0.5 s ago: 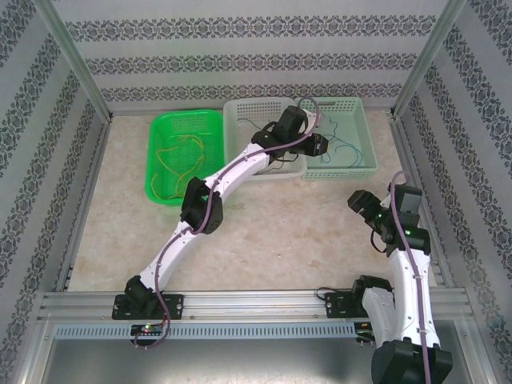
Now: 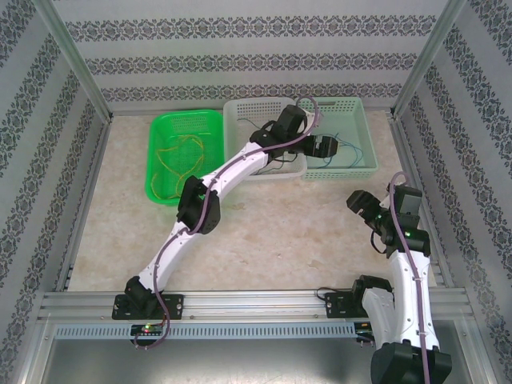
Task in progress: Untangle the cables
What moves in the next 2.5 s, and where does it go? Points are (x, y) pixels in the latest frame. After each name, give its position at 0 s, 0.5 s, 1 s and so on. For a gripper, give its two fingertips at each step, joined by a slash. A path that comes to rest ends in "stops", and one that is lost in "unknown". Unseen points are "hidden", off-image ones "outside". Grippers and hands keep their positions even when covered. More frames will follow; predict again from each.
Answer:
robot's left gripper: (314, 144)/(335, 147) (265, 143)/(289, 156) (172, 172)/(202, 178) (146, 181)/(175, 181) (146, 171)/(174, 170) (146, 171)/(174, 170)
robot's right gripper: (353, 199)/(371, 214) (358, 183)/(383, 195) (338, 186)/(365, 190) (332, 174)/(359, 175) stops

